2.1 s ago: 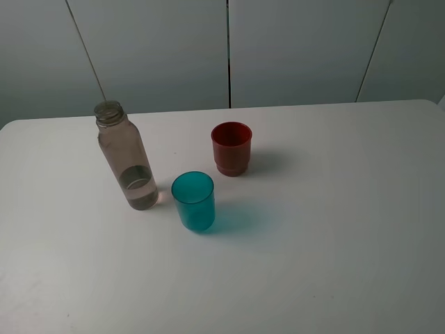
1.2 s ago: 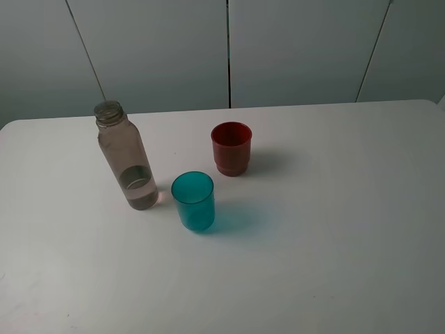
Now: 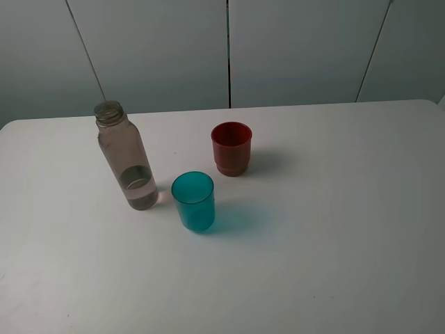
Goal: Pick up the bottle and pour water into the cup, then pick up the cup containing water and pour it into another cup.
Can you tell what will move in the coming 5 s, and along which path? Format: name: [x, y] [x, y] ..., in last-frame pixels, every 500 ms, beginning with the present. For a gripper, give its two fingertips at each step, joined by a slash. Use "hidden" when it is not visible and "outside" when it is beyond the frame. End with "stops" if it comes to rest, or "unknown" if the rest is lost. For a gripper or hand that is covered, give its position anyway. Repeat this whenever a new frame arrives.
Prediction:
black robot gripper: outside outside outside outside [99, 164]/[53, 151] [109, 158]/[64, 146] [124, 163]/[83, 148] [140, 166]/[104, 152] [154, 170]/[120, 154] [161, 167]/[129, 151] [163, 160]/[130, 145]

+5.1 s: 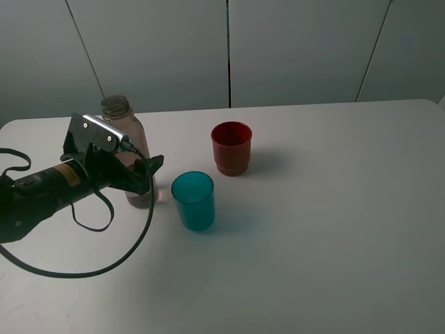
translucent brown bottle: [130, 153] [133, 153] [131, 152] [127, 151] [120, 153] [119, 159] [125, 168] [124, 167] [123, 163] [124, 157] [127, 148]
black robot gripper: [163, 158]/[131, 143] [161, 157]/[133, 145] [160, 156]/[133, 143] [155, 159]/[130, 141] [145, 170]/[123, 141] [141, 185]/[121, 148] [142, 197]/[127, 155] [136, 194]/[127, 151] [130, 188]/[126, 145] [127, 181]/[129, 139] [127, 172]/[134, 132]

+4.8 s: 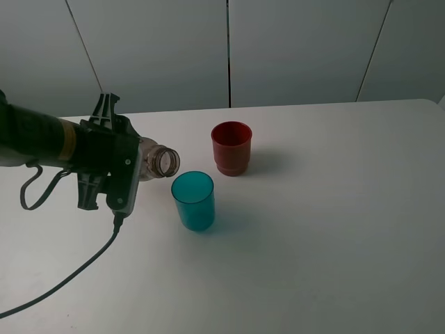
translucent brown bottle: [125, 151] [131, 143] [137, 135] [138, 130] [136, 128] [136, 127] [135, 125] [135, 123] [135, 120] [134, 116] [133, 114]
black robot gripper: [125, 175]/[131, 135] [129, 165]/[140, 127] [134, 156]/[149, 119] [134, 150]/[152, 114] [133, 148]/[153, 113] [133, 148]/[153, 113] [132, 147]/[154, 112] [131, 145]/[155, 111] [131, 141]/[156, 108] stops

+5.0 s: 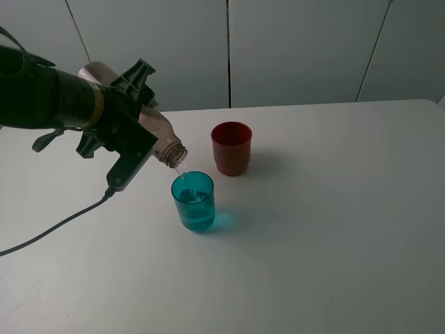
translucent brown bottle: [132, 113] [138, 115] [142, 116] [147, 117] [142, 114] [129, 104] [97, 95] [95, 109] [90, 120] [84, 127] [91, 136]
black robot gripper: [130, 138]/[157, 105] [136, 138]/[163, 105] [140, 138]/[168, 106] [145, 140]/[172, 107] [148, 136]/[160, 101] [149, 124]/[134, 89] [127, 109]/[99, 83] [124, 117]/[97, 98] [117, 125]/[93, 108] [111, 132]/[86, 117] [116, 143]/[94, 125]

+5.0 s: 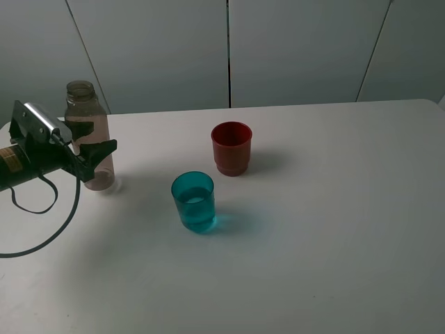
black robot gripper: [116, 143]/[93, 125] [121, 143]/[99, 127] [122, 144]/[100, 127] [125, 148]/[102, 128] [125, 145]/[101, 123] [121, 132]/[96, 112] [115, 114]/[88, 93] [105, 88]/[75, 68] [82, 40]/[49, 24] [68, 12]/[31, 1] [91, 44]/[54, 30]

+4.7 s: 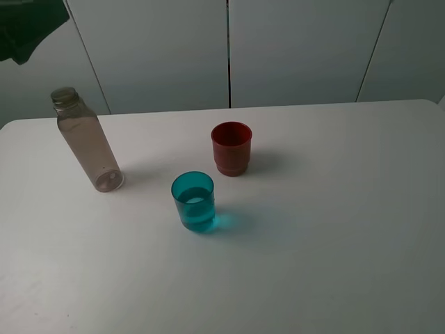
black robot gripper: [67, 10]/[28, 0] [105, 64]/[69, 46] [142, 117]/[111, 93] [158, 178]/[133, 150] [168, 205]/[150, 172] [172, 200]/[157, 167] [174, 209]/[165, 173] [179, 215]/[175, 175] [185, 212]/[181, 173] [192, 211]/[190, 172] [201, 209]/[200, 171]

